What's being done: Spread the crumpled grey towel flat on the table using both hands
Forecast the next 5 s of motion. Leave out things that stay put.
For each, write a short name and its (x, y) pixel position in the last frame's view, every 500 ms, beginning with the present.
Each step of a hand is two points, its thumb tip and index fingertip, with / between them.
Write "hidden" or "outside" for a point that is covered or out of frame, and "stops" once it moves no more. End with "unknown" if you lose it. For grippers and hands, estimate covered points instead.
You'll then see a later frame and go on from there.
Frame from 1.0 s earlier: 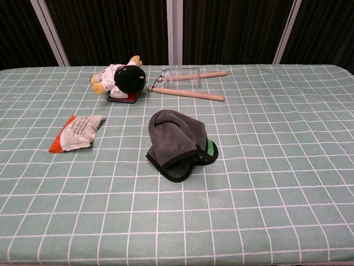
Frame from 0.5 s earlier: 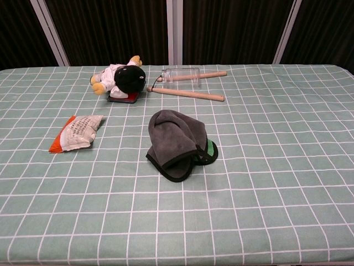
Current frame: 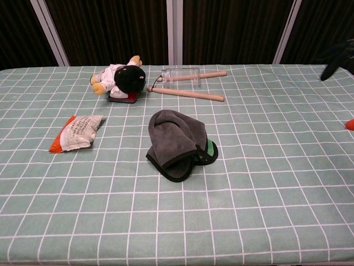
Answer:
grey and green towel: (180, 144) (180, 144) (180, 144) (179, 143) (176, 139) (172, 123) (167, 109) (153, 98) (146, 95) (146, 95) (149, 94)
left robot hand: outside outside outside outside outside outside (40, 90)/(38, 50) (75, 104)/(80, 73) (99, 117)/(102, 92) (110, 118)/(107, 102) (106, 98)/(99, 92)
right robot hand: (346, 125)/(322, 79) (234, 162)/(209, 125) (205, 168)/(183, 138) (181, 147)/(171, 132) (172, 127)/(171, 119) (166, 71)/(168, 64) (156, 39)/(156, 32) (142, 24)/(144, 19) (133, 23)/(136, 18) (136, 24)/(138, 18) (163, 20)/(166, 13)

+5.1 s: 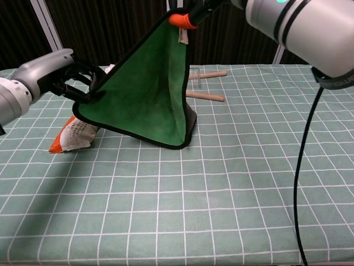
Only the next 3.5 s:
grey and green towel: (149, 93) (157, 68) (156, 55) (165, 105) (170, 127) (176, 157) (175, 167) (175, 167)
left robot hand: (105, 93)/(96, 89) (95, 40)/(82, 37) (88, 31)/(76, 27) (108, 97)/(93, 93) (115, 131)/(101, 126) (115, 170)/(137, 127) (63, 129)/(72, 80) outside
right robot hand: (170, 19)/(173, 12) (205, 0)/(207, 0) outside (221, 64)/(223, 57) (231, 98)/(234, 90) (231, 136)/(217, 106) (271, 104)/(257, 70) outside

